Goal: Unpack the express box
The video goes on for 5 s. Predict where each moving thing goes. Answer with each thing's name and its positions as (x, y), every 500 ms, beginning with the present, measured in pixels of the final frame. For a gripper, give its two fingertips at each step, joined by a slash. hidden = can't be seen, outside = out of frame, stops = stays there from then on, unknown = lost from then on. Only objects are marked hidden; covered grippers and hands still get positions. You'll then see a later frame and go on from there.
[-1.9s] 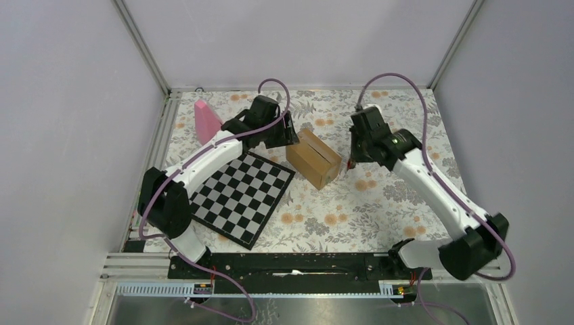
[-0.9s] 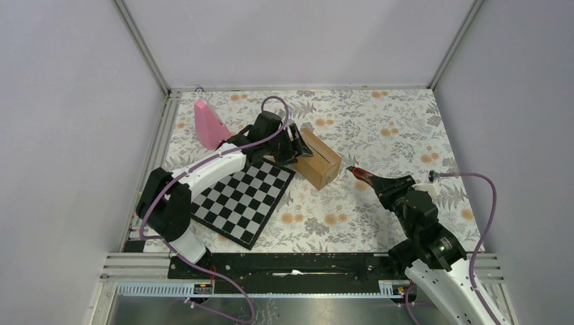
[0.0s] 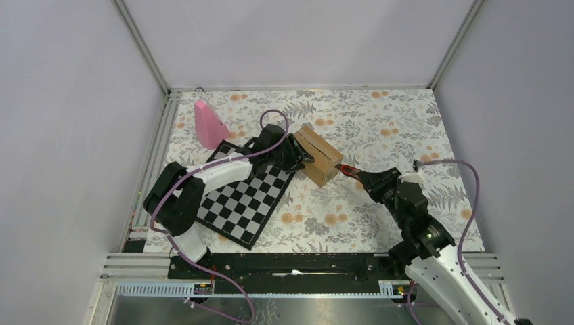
red box cutter: (353, 173) (348, 161) (342, 157) (335, 152) (335, 152) (336, 153) (336, 155) (339, 158) (338, 157) (329, 153) (324, 153)
robot's right gripper: (360, 173)/(363, 175) (353, 160)/(357, 160) (343, 155)/(347, 154) (333, 152)/(338, 150) (332, 151)/(337, 149) (331, 153)/(336, 151) (333, 156)/(337, 153) (338, 159)/(343, 156) (334, 157)/(339, 154) (329, 154)/(333, 151) (328, 156)/(332, 152)

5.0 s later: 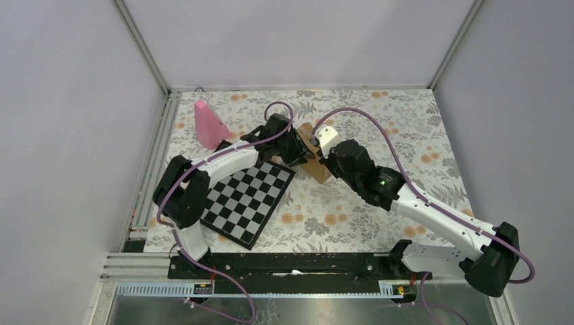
red box cutter: (324, 154) (321, 157) (319, 157) (315, 159) (311, 157) (312, 158) (312, 158) (308, 161) (307, 163) (315, 166) (337, 167)
robot's right gripper: (328, 156)/(332, 152) (330, 158)/(333, 154) (331, 161)/(335, 157) (324, 156)/(328, 152) (323, 156)/(327, 152) (324, 155)/(328, 151) (324, 157)/(328, 153) (325, 160)/(328, 156) (328, 163)/(331, 159) (336, 169)/(339, 165) (353, 167)/(357, 164)

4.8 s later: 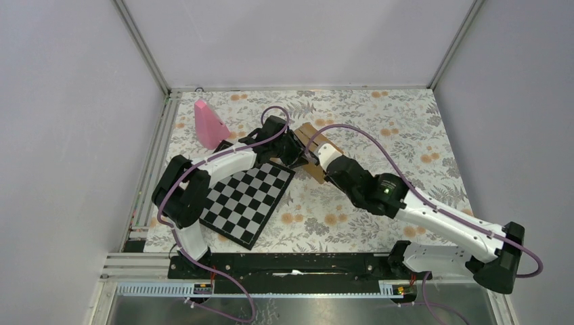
brown cardboard box: (317, 154) (317, 154) (317, 154) (317, 154) (315, 152) (312, 148) (309, 142) stops
red box cutter: (326, 167) (358, 167) (365, 166) (367, 166) (369, 164) (366, 160) (359, 156) (358, 158) stops
robot's left gripper: (307, 162)/(313, 156) (300, 166)/(313, 156) (304, 170)/(318, 162) (309, 167)/(328, 165) (309, 154)/(332, 164) (301, 150)/(322, 161) (292, 141)/(317, 145) (264, 132)/(285, 120) (289, 125)/(307, 111) (288, 126)/(305, 111) (285, 131)/(303, 115)
robot's right gripper: (344, 173)/(348, 169) (369, 164)/(374, 165) (361, 166)/(364, 168) (368, 163)/(371, 166) (371, 164)/(374, 166) (367, 156)/(370, 158) (364, 156)/(366, 159) (364, 157)/(366, 160) (360, 161)/(362, 164) stops

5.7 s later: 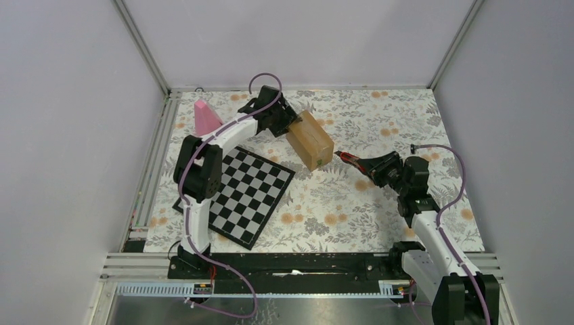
brown cardboard box: (309, 140) (306, 144) (305, 148) (305, 151) stops
robot's left gripper: (289, 130)/(300, 120) (285, 136)/(294, 126) (284, 138)/(293, 127) (282, 146)/(291, 135) stops

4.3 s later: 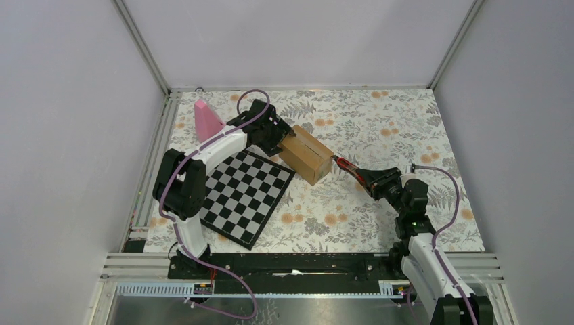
robot's left gripper: (283, 150)/(295, 135) (283, 150)/(295, 135) (284, 154)/(300, 136) (293, 166)/(312, 150) (300, 172)/(318, 156) (303, 170)/(319, 154) (298, 170)/(317, 154) (299, 167)/(317, 150) stops

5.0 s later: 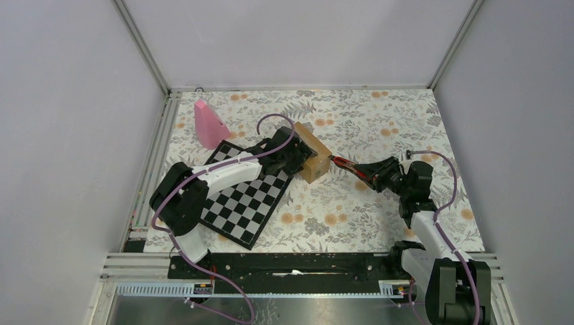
brown cardboard box: (306, 153) (306, 153) (308, 153) (309, 153) (307, 153) (306, 153) (297, 148) (293, 146) (290, 142) (280, 132) (282, 128)
red box cutter: (349, 167) (347, 166) (347, 166) (357, 166) (359, 172) (361, 171) (361, 171) (361, 165) (353, 156) (350, 152) (347, 141)
robot's left gripper: (303, 167)/(314, 153) (304, 168)/(317, 152) (307, 169)/(321, 153) (306, 170)/(320, 154) (283, 155)/(305, 142) (279, 126)/(298, 130) (276, 128)/(285, 129) (272, 127)/(274, 126) (268, 126)/(270, 125) (256, 139)/(260, 137) (259, 146)/(267, 144)
robot's right gripper: (355, 166)/(356, 169) (350, 166)/(350, 169) (350, 167)/(351, 170) (361, 166)/(362, 169) (362, 175)/(364, 179) (364, 170)/(366, 173) (364, 170)/(366, 173) (364, 164)/(366, 167) (353, 156)/(356, 159) (351, 152)/(354, 155) (348, 143)/(351, 145)

